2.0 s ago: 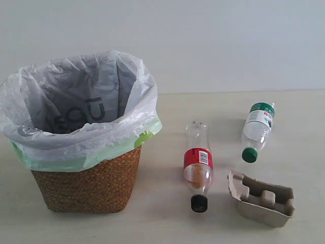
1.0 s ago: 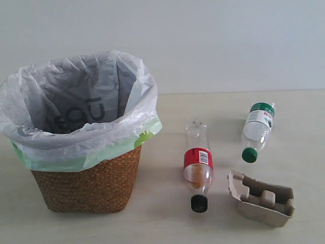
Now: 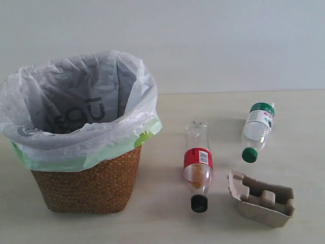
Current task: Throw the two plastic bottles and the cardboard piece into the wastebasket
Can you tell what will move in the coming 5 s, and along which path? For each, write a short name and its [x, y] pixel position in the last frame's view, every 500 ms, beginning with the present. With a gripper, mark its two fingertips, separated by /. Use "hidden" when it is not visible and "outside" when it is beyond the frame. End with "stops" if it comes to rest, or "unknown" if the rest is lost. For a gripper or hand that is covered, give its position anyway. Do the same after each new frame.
cardboard tray piece: [261, 199] [261, 199] [261, 199] [261, 199] [263, 198] [266, 195] [270, 192] [270, 138] [237, 90] [163, 42] [248, 52]
robot's right gripper: outside [285, 101]/outside [253, 157]/[285, 124] [254, 211]/[274, 172] [255, 227]/[271, 187] [261, 217]/[274, 195] [268, 215]/[278, 203] [269, 127]/[284, 117] [238, 71]/[258, 73] [136, 17]/[151, 33] [226, 53]/[243, 58]

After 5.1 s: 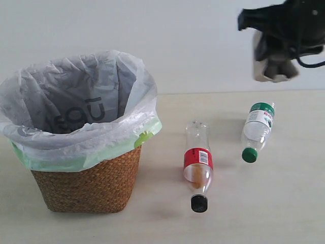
cardboard tray piece: [274, 57] [293, 76] [288, 81] [136, 18] hidden hidden hidden hidden hidden hidden hidden
red-label plastic bottle with black cap: [198, 164] [198, 164] [198, 164] [198, 164] [198, 164] [198, 164] [198, 164] [199, 164] [203, 135] [225, 77] [216, 51]
robot's right gripper: [264, 58]/[284, 59] outside/[150, 6] [272, 80]/[293, 80] outside/[127, 18] outside/[147, 33] [193, 78]/[244, 86] [189, 138]/[224, 141] [182, 160]/[221, 163] [191, 166]/[214, 167] [180, 27]/[207, 38] [256, 60]/[288, 59]

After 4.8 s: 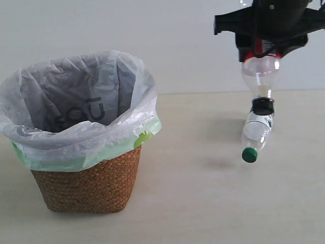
red-label plastic bottle with black cap: [259, 55] [151, 45] [138, 48] [126, 52] [113, 55] hidden hidden hidden hidden hidden hidden
wicker wastebasket with plastic liner: [81, 131] [81, 131] [61, 136] [41, 140] [21, 144] stops
robot's right gripper: [247, 57]/[279, 55] [121, 18]/[147, 42] [191, 58]/[219, 62] [103, 59]/[130, 81] [94, 50]/[121, 71] [242, 29]/[275, 28] outside/[59, 31] outside/[48, 50] [138, 61]/[191, 65] [240, 111]/[291, 113] [245, 124]/[289, 134]

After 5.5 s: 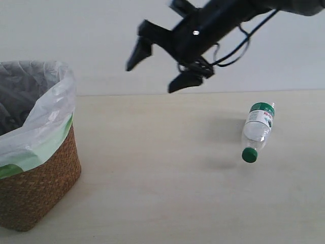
red-label plastic bottle with black cap: hidden hidden [21, 145] [72, 139] [123, 133] [127, 133] stops
green-label plastic bottle with green cap: [258, 131] [258, 131] [258, 131] [258, 131] [258, 131] [258, 131] [258, 131] [257, 131] [261, 124] [276, 81] [218, 70]
wicker wastebasket with plastic liner: [21, 144] [21, 144] [24, 145] [63, 140] [101, 135] [104, 134] stops
robot's right gripper: [123, 67]/[162, 88] [32, 97]/[87, 108] [70, 119]/[76, 119] [155, 79]/[161, 80] [129, 88]/[171, 90] [165, 62]/[203, 63] [247, 84]/[285, 88] [247, 122]/[280, 128] [244, 135]/[268, 139] [281, 85]/[314, 87] [160, 47]/[183, 69]

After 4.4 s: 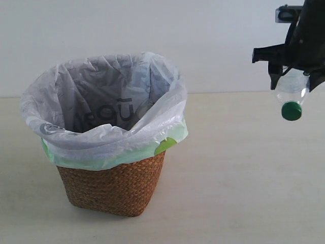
green-label plastic bottle with green cap: [293, 82] [206, 73] [263, 56] [275, 36] [158, 22] [222, 63] [155, 49] [93, 74] [89, 127] stops
robot's right gripper: [275, 86]/[307, 88] [183, 69]/[207, 85] [184, 60]/[209, 73] [230, 59]/[261, 71] outside/[152, 25] [251, 73]/[286, 74] outside/[107, 5] outside/[133, 28] [167, 36]/[171, 37] outside outside

